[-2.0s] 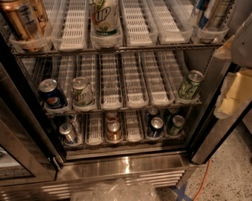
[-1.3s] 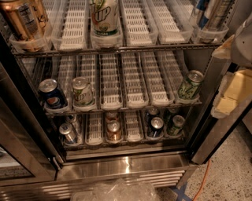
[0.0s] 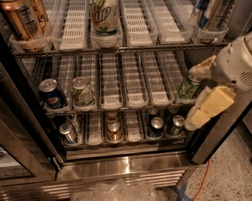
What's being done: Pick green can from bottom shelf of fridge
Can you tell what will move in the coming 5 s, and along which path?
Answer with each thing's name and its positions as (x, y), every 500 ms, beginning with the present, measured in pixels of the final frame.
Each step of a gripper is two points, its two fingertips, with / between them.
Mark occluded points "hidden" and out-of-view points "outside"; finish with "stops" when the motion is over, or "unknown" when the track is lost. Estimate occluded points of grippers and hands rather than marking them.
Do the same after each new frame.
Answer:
robot gripper: (187, 128)/(189, 71) (172, 153)/(176, 100) (167, 157)/(173, 105) (160, 161)/(171, 112) (150, 166)/(170, 123) (139, 171)/(169, 134) (133, 167)/(176, 142) (137, 162)/(180, 138) (139, 158)/(183, 137) (140, 152)/(189, 138) (140, 150)/(191, 138)

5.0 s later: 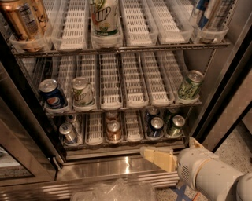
robot gripper: (140, 150)/(191, 138) (142, 145)/(190, 136) (143, 143)/(189, 138) (143, 144)/(187, 140) (141, 141)/(185, 137) (140, 141)/(184, 138) (140, 140)/(184, 141) (141, 138)/(185, 140) (142, 136)/(186, 140) (143, 135)/(186, 140) (144, 133)/(186, 141)

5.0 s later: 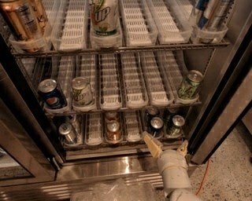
robot gripper: (144, 133)/(186, 141) (146, 132)/(189, 142) (149, 131)/(192, 143) (146, 136)/(186, 150) (146, 137)/(185, 152) (148, 137)/(187, 153) (150, 136)/(188, 154) (151, 135)/(190, 153) (153, 134)/(192, 152) (155, 133)/(192, 151) (157, 133)/(190, 149)

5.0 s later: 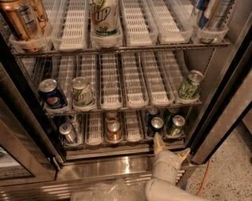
dark blue can: (155, 128) (155, 128) (155, 128) (155, 128) (155, 128) (155, 128) (153, 127) (152, 126) (153, 123) stops
dark blue can: (152, 117) (152, 117) (152, 117) (152, 117) (152, 117) (152, 117) (152, 116) (151, 115) (151, 112) stops
robot gripper: (157, 133)/(190, 149) (161, 132)/(184, 143) (163, 132)/(180, 140) (164, 129)/(181, 137) (165, 128)/(182, 137) (166, 126)/(182, 135) (167, 123)/(183, 132) (166, 122)/(183, 131) (167, 119)/(183, 128) stops

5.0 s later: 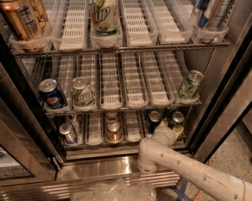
green can: (175, 122) (175, 122) (176, 123) (176, 124) (177, 125) (177, 125) (176, 125) (178, 126) (180, 128) (182, 132) (183, 135)
green can: (169, 111) (169, 111) (169, 112) (170, 113) (171, 115) (171, 115) (171, 115) (172, 117) (172, 119) (174, 122) (174, 123)
dark blue can: (153, 122) (153, 122) (153, 123) (154, 124) (154, 125) (154, 126) (154, 126) (155, 127) stops
dark blue can: (151, 112) (151, 112) (151, 113) (151, 114) (151, 115) (151, 115) (151, 115) stops
robot gripper: (167, 119)/(183, 128) (167, 119)/(183, 128) (167, 120)/(183, 129) (167, 121)/(184, 130) (167, 120)/(185, 130) (167, 120)/(185, 129) (167, 120)/(185, 129) (170, 121)/(188, 130) (170, 123)/(190, 131) (172, 128)/(191, 136) (172, 130)/(191, 138)

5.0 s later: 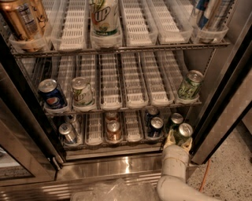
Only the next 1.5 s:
green can: (183, 135) (192, 138) (188, 137) (188, 141)
robot gripper: (172, 130)/(191, 138) (181, 133)/(202, 142) (176, 133)/(198, 141) (176, 139)/(198, 145)

